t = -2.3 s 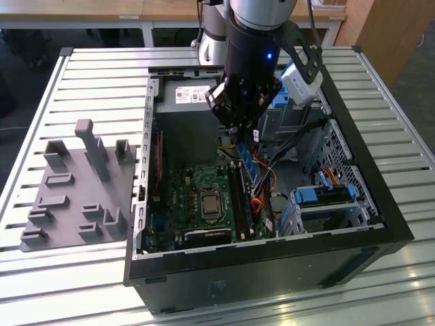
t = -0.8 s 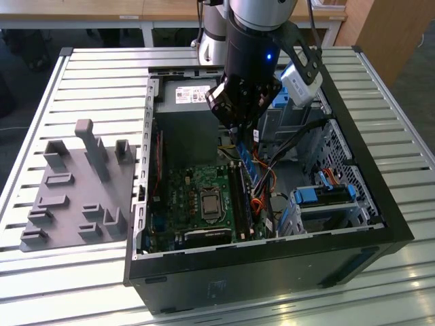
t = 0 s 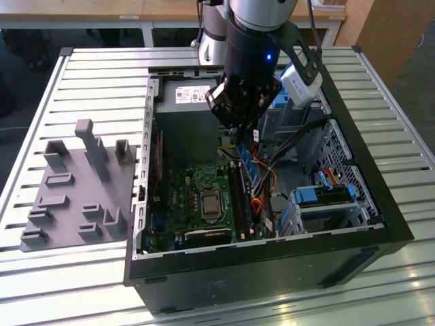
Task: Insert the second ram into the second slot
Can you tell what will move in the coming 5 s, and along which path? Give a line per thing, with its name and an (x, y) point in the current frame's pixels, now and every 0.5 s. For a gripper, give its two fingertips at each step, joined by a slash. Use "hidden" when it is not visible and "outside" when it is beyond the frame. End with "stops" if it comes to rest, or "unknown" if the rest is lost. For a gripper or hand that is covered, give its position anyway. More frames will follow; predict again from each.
blue RAM stick: (245, 157) (245, 157) (245, 158) (245, 159) (244, 160) (244, 160) (244, 161) (244, 162) (243, 163) (241, 165) (240, 166)
black robot gripper: (239, 145)/(244, 144) (239, 146)/(244, 144) (239, 146)/(244, 145) (239, 147)/(244, 146) (239, 148)/(243, 147) (239, 149)/(243, 147) (238, 150)/(243, 148) (238, 150)/(243, 149) (238, 151)/(242, 150) stops

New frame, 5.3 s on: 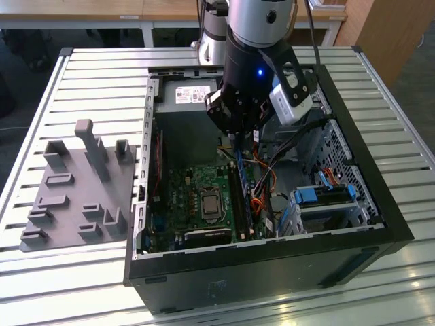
blue RAM stick: (240, 166) (240, 168) (240, 169) (240, 170) (239, 172) (239, 173) (239, 174) (239, 175) (239, 176) stops
black robot gripper: (236, 153)/(241, 153) (236, 155)/(241, 154) (236, 156)/(241, 156) (236, 158)/(241, 157) (236, 160)/(241, 159) (235, 161)/(240, 160) (235, 162)/(240, 161) (235, 163)/(240, 162) (235, 164)/(240, 163) stops

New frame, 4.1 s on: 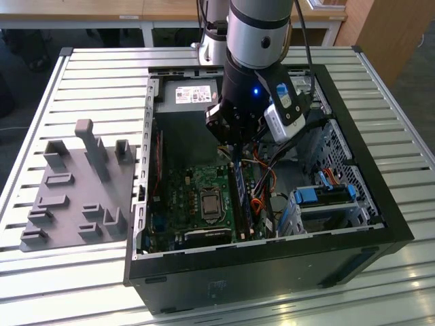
blue RAM stick: (239, 176) (238, 177) (238, 179) (237, 180) (237, 182) (237, 183) (237, 184) stops
black robot gripper: (235, 164)/(240, 163) (235, 165)/(240, 165) (234, 167)/(239, 166) (234, 168)/(239, 168) (234, 170)/(239, 169) (234, 171)/(239, 170) (234, 172)/(239, 171) stops

